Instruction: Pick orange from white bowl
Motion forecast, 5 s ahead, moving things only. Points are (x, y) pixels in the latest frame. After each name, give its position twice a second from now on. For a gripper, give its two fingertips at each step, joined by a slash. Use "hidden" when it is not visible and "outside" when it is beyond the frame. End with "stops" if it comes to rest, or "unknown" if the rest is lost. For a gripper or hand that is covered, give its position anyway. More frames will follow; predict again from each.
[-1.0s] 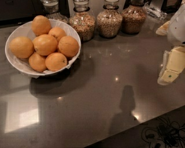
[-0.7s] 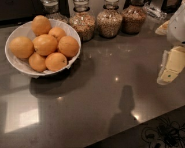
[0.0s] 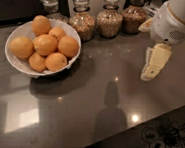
robot gripper: (144, 78)/(139, 29) (133, 74)/(129, 25) (128, 71)/(123, 22) (112, 65)/(105, 16) (105, 62)/(98, 15) (99, 61)/(93, 15) (89, 59)/(83, 14) (84, 59)/(78, 17) (79, 56)/(73, 24) (77, 54)/(72, 28) (75, 55)/(70, 30)

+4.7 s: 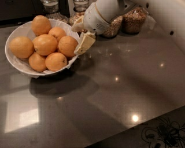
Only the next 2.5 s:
robot gripper: (76, 53)/(72, 29) (74, 55)/(70, 31) (72, 57)/(68, 33) (70, 57)/(65, 34) (69, 57)/(65, 35) (68, 56)/(65, 35)

